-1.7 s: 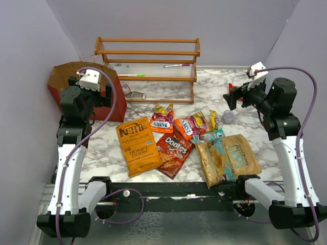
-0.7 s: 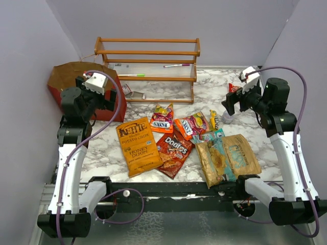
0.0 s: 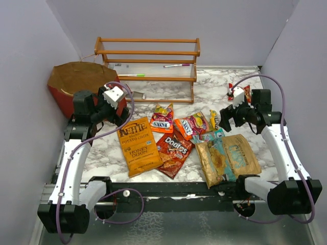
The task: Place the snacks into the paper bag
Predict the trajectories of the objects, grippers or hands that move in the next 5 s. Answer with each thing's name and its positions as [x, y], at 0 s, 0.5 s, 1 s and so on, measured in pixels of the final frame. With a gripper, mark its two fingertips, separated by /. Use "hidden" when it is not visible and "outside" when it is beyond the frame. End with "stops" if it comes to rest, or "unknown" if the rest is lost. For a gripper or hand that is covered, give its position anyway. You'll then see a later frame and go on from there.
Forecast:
gold and teal chips bag: [227, 160] [227, 160] [227, 160] [225, 161] [221, 163] [220, 162] [214, 161] [208, 160] [206, 159] [206, 157] [201, 148]
robot's left gripper: [116, 100]/[131, 114] [124, 105]/[137, 120] [125, 108]/[138, 122] [127, 109]/[139, 123] [134, 112]/[145, 127] [140, 111]/[149, 126] [154, 110]/[161, 127] [180, 111]/[184, 126] [202, 124]/[202, 134] [205, 131]/[205, 131] [200, 123]/[200, 124]
robot's right gripper: [220, 124]/[234, 114] [238, 132]/[253, 125] [245, 148]/[257, 143] [241, 151]/[250, 146] [239, 150]/[240, 149] [242, 144]/[242, 144] [229, 138]/[229, 138] [217, 134]/[217, 133] [212, 132]/[213, 131] [213, 131]/[213, 130] [217, 120]/[224, 106]

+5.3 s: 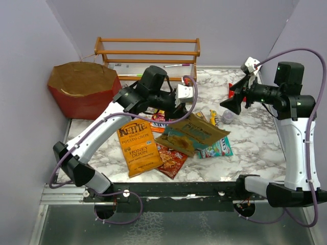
gold and teal chips bag: [192, 135] [164, 110] [136, 78] [122, 58] [108, 48] [84, 42] [85, 52] [89, 64] [93, 77] [93, 89] [86, 92]
red paper bag: [88, 92] [88, 92] [88, 92] [88, 92] [88, 92] [88, 92] [88, 92] [89, 92] [91, 93] [93, 94] [93, 97]
robot's left gripper: [189, 117]/[189, 117] [160, 90]/[160, 91] [126, 54]/[127, 54] [105, 28]/[106, 29] [87, 12]/[88, 12] [61, 13]/[61, 13] [61, 23]/[62, 23] [74, 38]/[74, 38] [81, 59]/[82, 59] [86, 72]/[86, 72] [80, 67]/[85, 75]
robot's right gripper: [220, 103]/[229, 88] [215, 113]/[224, 102] [211, 126]/[219, 116] [210, 127]/[218, 116] [210, 128]/[217, 118] stops

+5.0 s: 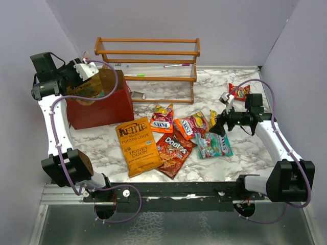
orange Kettle chips bag: [139, 146] [139, 146] [139, 146] [139, 146] [139, 147] [139, 147] [139, 154] [139, 157] [138, 156] stops
robot's left gripper: [80, 68]/[85, 75] [83, 54]/[95, 68] [122, 83]/[133, 103] [129, 125]/[134, 143] [122, 129]/[129, 143] [123, 138]/[131, 151] [130, 149]/[135, 162] [125, 141]/[132, 155] [110, 140]/[119, 152] [112, 143]/[119, 152] [116, 145]/[119, 148]

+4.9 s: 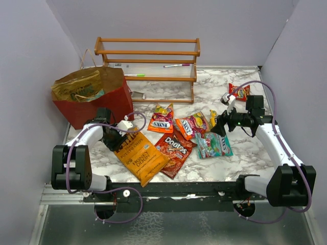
orange Kettle chips bag: [139, 155] [142, 150] [145, 145] [142, 129] [144, 110] [137, 85] [127, 63] [108, 58] [100, 61] [95, 58] [97, 59]
robot's left gripper: [115, 144]/[119, 149] [120, 146]/[120, 146] [128, 133]/[128, 133] [130, 118]/[130, 119] [130, 99]/[131, 99] [124, 63]/[125, 63] [107, 34]/[108, 34] [86, 29]/[87, 29] [76, 39]/[77, 39] [70, 35]/[71, 36] [73, 37]/[73, 37]

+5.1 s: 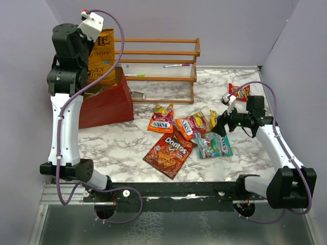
orange Kettle chips bag: [98, 59] [102, 78] [101, 93] [96, 99] [93, 99] stops
robot's left gripper: [75, 41]/[75, 41] [79, 59]/[80, 60] [91, 84]/[91, 85] [92, 92]/[94, 94] [85, 79]/[96, 88] [84, 67]/[103, 79] [105, 76]/[123, 91] [138, 116]/[145, 133] [153, 140]/[156, 155] [155, 141]/[157, 155] [158, 147]/[158, 151]

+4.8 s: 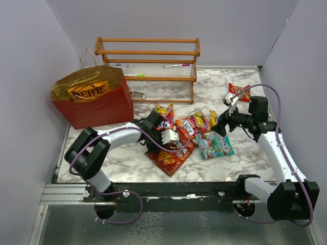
red Doritos bag: [171, 151] [170, 150] [166, 151] [165, 138] [165, 131] [167, 132] [170, 131] [176, 119] [183, 108] [179, 101] [151, 88]
robot's left gripper: [157, 145]/[158, 152] [157, 148]/[157, 149] [152, 145]/[152, 146] [155, 131]/[155, 131] [163, 124]/[163, 124] [169, 127]/[169, 127] [173, 117]/[170, 125] [161, 94]/[170, 112] [171, 103]/[174, 112] [166, 104]/[166, 104] [135, 84]/[135, 84]
robot's right gripper: [211, 128]/[219, 116] [210, 128]/[218, 117] [209, 129]/[217, 118] [203, 131]/[207, 118] [185, 128]/[184, 112] [174, 130]/[171, 119] [178, 127]/[178, 126] [194, 108]/[195, 107] [194, 107]/[194, 106] [193, 117]/[198, 100] [198, 126]/[205, 108]

